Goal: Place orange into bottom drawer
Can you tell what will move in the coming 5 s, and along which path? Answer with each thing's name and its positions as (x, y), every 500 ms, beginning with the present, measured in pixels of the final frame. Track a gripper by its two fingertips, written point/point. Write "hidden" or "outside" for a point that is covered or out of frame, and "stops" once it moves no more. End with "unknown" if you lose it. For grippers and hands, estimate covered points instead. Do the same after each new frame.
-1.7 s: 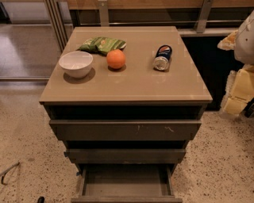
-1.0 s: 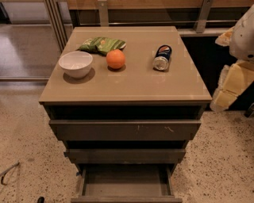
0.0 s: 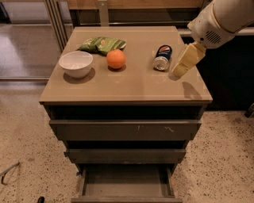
robot gripper: (172, 78)/(188, 26) (157, 79)/(174, 30) (145, 78)/(162, 33) (134, 76)/(150, 34) (123, 75)/(139, 36) (116, 72)/(131, 35) (110, 70)/(123, 35) (109, 71)/(121, 39) (109, 68)/(117, 44) (110, 67)/(115, 47) (111, 69)/(116, 49)

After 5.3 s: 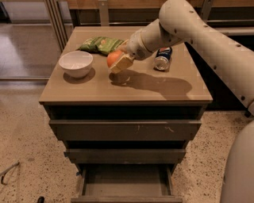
orange: (117, 60) (116, 63) (116, 66) (121, 75) (125, 85) (127, 99) (127, 127) (130, 150) (130, 153) (133, 161) (136, 169)
robot gripper: (112, 71)/(116, 50) (113, 74)/(114, 53) (113, 78)/(113, 56) (118, 90)/(117, 63) (121, 102)/(120, 72) (123, 116)/(121, 85) (123, 146)/(120, 113) (126, 167)/(123, 136) (127, 170)/(123, 140) (131, 177)/(127, 149) (135, 183)/(130, 159)

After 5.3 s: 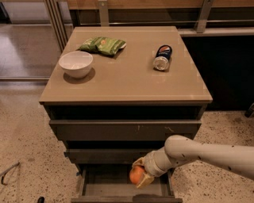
orange: (138, 175) (139, 178) (139, 181) (139, 184) (139, 184) (139, 183) (140, 182) (140, 182) (140, 181) (139, 182) (138, 182)
robot gripper: (138, 187)/(133, 165) (138, 189)/(134, 168) (138, 193)/(135, 172) (138, 195)/(135, 175) (138, 195)/(135, 175) (137, 193)/(136, 174) (137, 192)/(137, 173) (138, 191)/(138, 173) (138, 190)/(138, 173) (137, 190)/(137, 173) (135, 191)/(136, 174)

